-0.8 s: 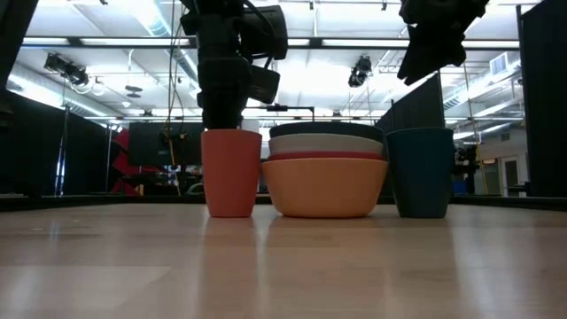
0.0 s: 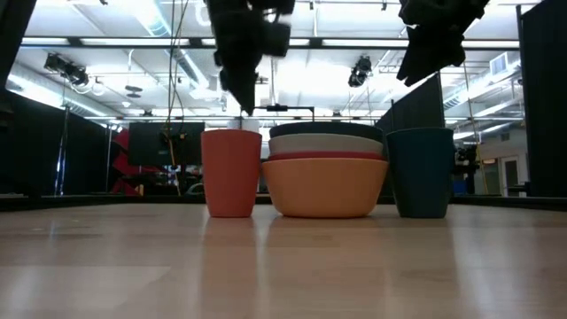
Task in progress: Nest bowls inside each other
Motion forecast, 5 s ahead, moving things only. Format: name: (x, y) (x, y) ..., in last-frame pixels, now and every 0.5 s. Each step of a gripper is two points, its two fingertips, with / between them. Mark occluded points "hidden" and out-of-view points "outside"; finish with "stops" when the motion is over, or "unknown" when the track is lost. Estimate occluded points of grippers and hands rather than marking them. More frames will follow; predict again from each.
robot's left gripper: (250, 116)/(251, 110) (260, 62)/(261, 60) (244, 5)/(244, 5) outside outside outside outside (184, 13)/(184, 13) (180, 44)/(180, 44) (175, 67)/(175, 67) (175, 77)/(175, 77)
robot's right gripper: (399, 80)/(406, 85) (388, 50)/(391, 56) outside outside outside (430, 7)/(430, 7) (428, 11)/(428, 11) (435, 25)/(435, 25) (441, 52)/(441, 52) (438, 69)/(438, 69) (441, 77)/(441, 77)

